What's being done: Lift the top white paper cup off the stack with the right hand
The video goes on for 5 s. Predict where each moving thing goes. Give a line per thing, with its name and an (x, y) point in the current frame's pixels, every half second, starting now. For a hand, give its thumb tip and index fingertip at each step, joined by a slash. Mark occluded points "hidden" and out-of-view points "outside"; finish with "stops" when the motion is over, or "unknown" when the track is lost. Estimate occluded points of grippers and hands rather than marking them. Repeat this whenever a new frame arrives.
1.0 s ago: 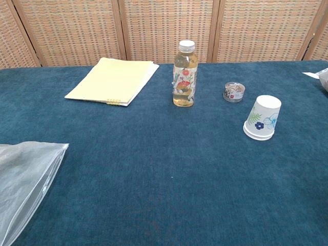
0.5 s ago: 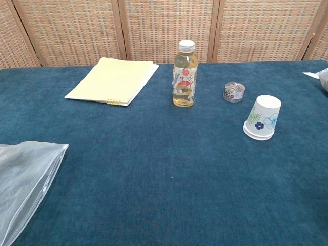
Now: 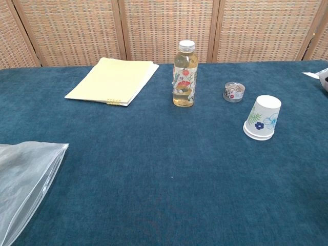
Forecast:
five-fingered robot hand: outside (298, 118)/(262, 67) (272, 108)/(243, 74) (263, 105)/(238, 81) (270, 108)/(248, 87) (274, 111)/(253, 90) (275, 112)/(255, 92) (276, 113)/(256, 93) (276, 113)/(257, 94) (276, 114)/(258, 96) (275, 114)/(259, 97)

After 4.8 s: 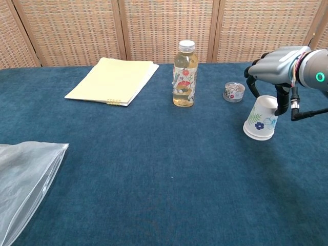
white paper cup with blue flowers: (263, 116) (262, 116) (263, 113) (266, 107) (268, 105) (271, 100) (278, 80) (299, 75) (309, 99) (308, 120) (309, 128)
white paper cup with green flowers: (262, 119) (261, 118) (262, 115) (265, 110) (264, 113) (262, 118) stops
five-fingered robot hand: (276, 114)/(258, 97) (275, 113)/(259, 97) (276, 109)/(260, 94) (280, 104)/(262, 88) (281, 102)/(263, 86) (285, 96)/(266, 80) (293, 76)/(273, 60) (314, 69)/(294, 54) (325, 95)/(307, 79) (326, 116)/(300, 90) (327, 122)/(291, 84)

